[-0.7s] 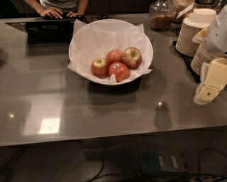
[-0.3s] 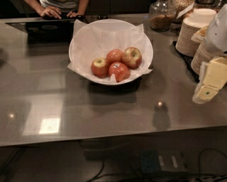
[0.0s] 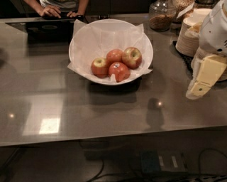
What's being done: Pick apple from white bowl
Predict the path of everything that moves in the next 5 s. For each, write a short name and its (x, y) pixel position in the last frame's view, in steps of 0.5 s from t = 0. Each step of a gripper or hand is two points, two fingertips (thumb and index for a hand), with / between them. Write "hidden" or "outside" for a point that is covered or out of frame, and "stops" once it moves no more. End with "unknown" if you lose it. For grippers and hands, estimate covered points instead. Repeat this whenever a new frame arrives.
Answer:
robot gripper: (190, 97)/(186, 34) (177, 91)/(170, 30) (168, 87)/(160, 27) (161, 83)/(153, 25) (155, 77)/(147, 25) (150, 72)/(142, 26) (145, 66)/(138, 28) (142, 63)/(136, 26) (137, 64)/(133, 27) (135, 66)/(131, 31) (134, 66)/(131, 36)
human hand on the left: (61, 12)/(60, 18) (63, 12)/(63, 18) (63, 12)/(63, 17) (63, 12)/(63, 17) (62, 12)/(62, 17) (62, 12)/(62, 17) (61, 12)/(61, 18) (58, 13)/(58, 18) (50, 12)/(48, 18) (38, 19)/(32, 21) (38, 19)/(32, 21)
human hand on the right: (67, 16)/(70, 17) (67, 16)/(70, 17) (67, 16)/(70, 17) (67, 16)/(70, 17) (67, 16)/(70, 17) (67, 16)/(70, 17) (67, 16)/(70, 17) (67, 15)/(71, 17) (68, 12)/(71, 17) (73, 14)/(79, 15) (75, 15)/(83, 16)

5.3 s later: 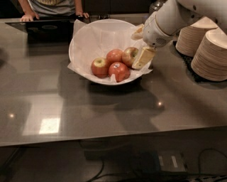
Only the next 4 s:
red-yellow apple: (132, 58) (132, 58) (132, 58) (131, 58) (131, 58) (130, 59) (129, 57) (128, 54) (127, 52)
robot gripper: (134, 68)/(132, 38) (132, 70)/(129, 41) (131, 72)/(128, 44) (130, 71)/(127, 47) (129, 71)/(126, 49) (129, 71)/(126, 49) (128, 69)/(125, 47) (127, 67)/(123, 44) (127, 65)/(122, 42)
human hand on the left: (39, 19)/(33, 21) (39, 19)/(33, 21) (39, 18)/(33, 21) (44, 18)/(39, 20) (56, 11)/(53, 15) (74, 9)/(71, 13) outside outside outside
human hand on the right: (76, 15)/(82, 16) (78, 15)/(81, 16) (77, 12)/(80, 15) (71, 12)/(74, 16) (68, 12)/(71, 16) (81, 12)/(85, 15) (119, 13)/(122, 15) (145, 13)/(147, 15) outside

